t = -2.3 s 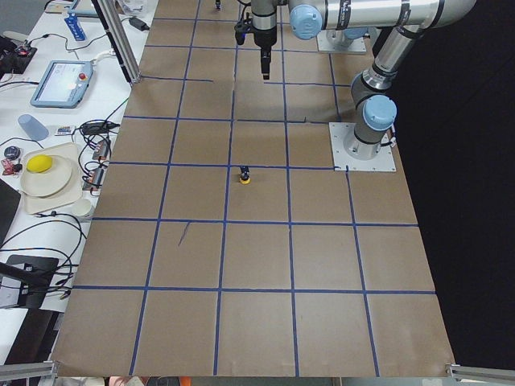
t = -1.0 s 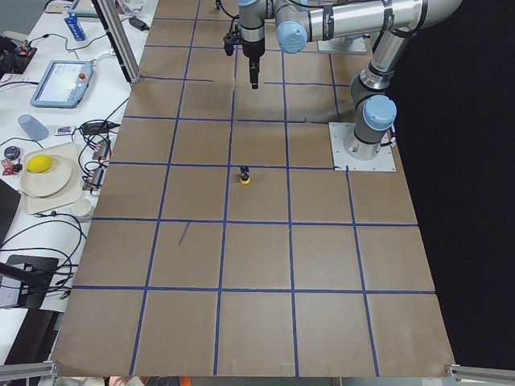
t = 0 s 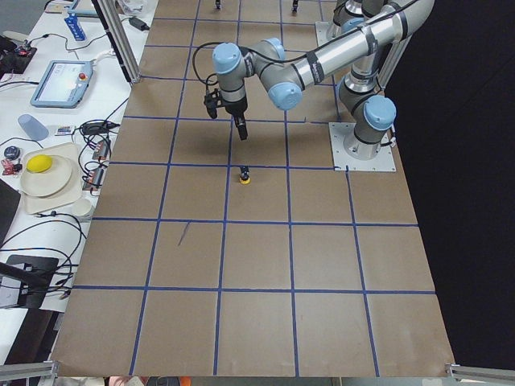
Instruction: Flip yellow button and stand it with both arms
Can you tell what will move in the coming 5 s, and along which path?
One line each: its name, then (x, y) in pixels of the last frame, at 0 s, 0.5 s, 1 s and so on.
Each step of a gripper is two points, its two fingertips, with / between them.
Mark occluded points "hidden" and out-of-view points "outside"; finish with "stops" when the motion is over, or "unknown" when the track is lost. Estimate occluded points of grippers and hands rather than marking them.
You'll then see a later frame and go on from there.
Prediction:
yellow push button with black body: (245, 175) (245, 175) (245, 175) (245, 175) (245, 175) (245, 175) (245, 175) (245, 174) (245, 171) (245, 129) (245, 104)
robot's left gripper: (244, 141)/(238, 123) (243, 165)/(238, 146) (245, 179)/(241, 161) (245, 182)/(241, 165) (246, 181)/(242, 168) (246, 181)/(243, 168) (247, 181)/(244, 168) (247, 179)/(245, 170) (247, 175)/(245, 167) (244, 143)/(242, 135) (245, 77)/(239, 68)

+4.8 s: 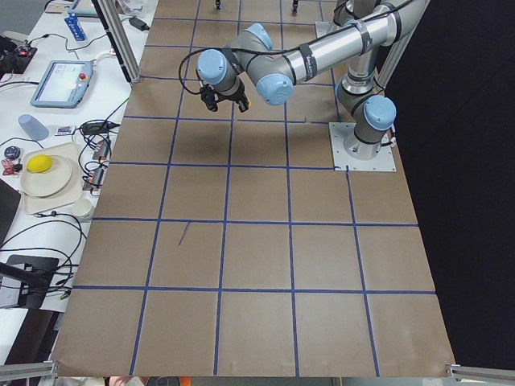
yellow push button with black body: (245, 104) hidden (234, 14) hidden hidden hidden hidden hidden hidden hidden hidden
robot's left gripper: (246, 107)/(242, 98) (241, 49)/(234, 40) (238, 26)/(230, 20) (239, 14)/(231, 8) (243, 10)/(235, 5) (246, 2)/outside outside outside outside outside (258, 24)/(241, 8)

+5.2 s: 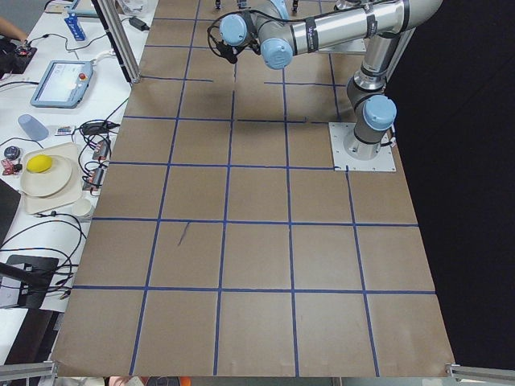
robot's left gripper: (256, 47)/(240, 30) (253, 84)/(245, 66) (260, 77)/(257, 61) (263, 82)/(261, 67) (262, 84)/(259, 69) (261, 85)/(258, 70) (261, 85)/(258, 70) (262, 84)/(260, 69) (260, 81)/(259, 66) (260, 79)/(259, 64) (258, 76)/(258, 61)
robot's right gripper: outside (247, 3)/(245, 1) outside outside outside outside outside outside outside outside outside

